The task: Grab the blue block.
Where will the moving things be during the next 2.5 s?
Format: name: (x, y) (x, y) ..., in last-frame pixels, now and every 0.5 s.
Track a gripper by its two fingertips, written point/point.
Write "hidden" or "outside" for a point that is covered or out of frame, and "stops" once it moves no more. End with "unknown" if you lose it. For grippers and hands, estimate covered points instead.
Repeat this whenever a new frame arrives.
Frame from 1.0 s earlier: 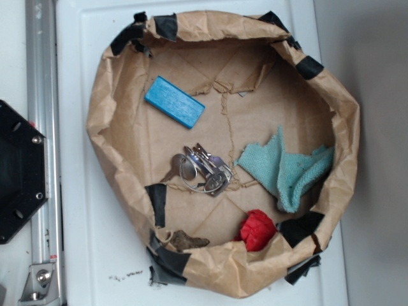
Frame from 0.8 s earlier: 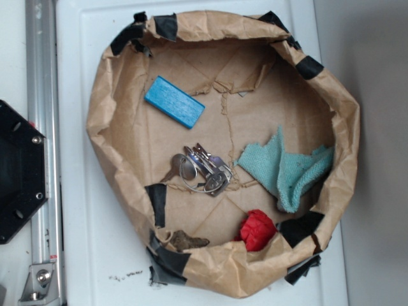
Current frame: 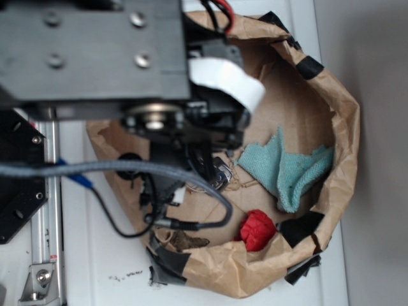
black robot gripper: (170, 172)/(186, 80) (167, 154)/(188, 77) (161, 131)/(186, 73) (161, 119)/(184, 75) (165, 112)/(180, 87) (166, 116)/(181, 89)

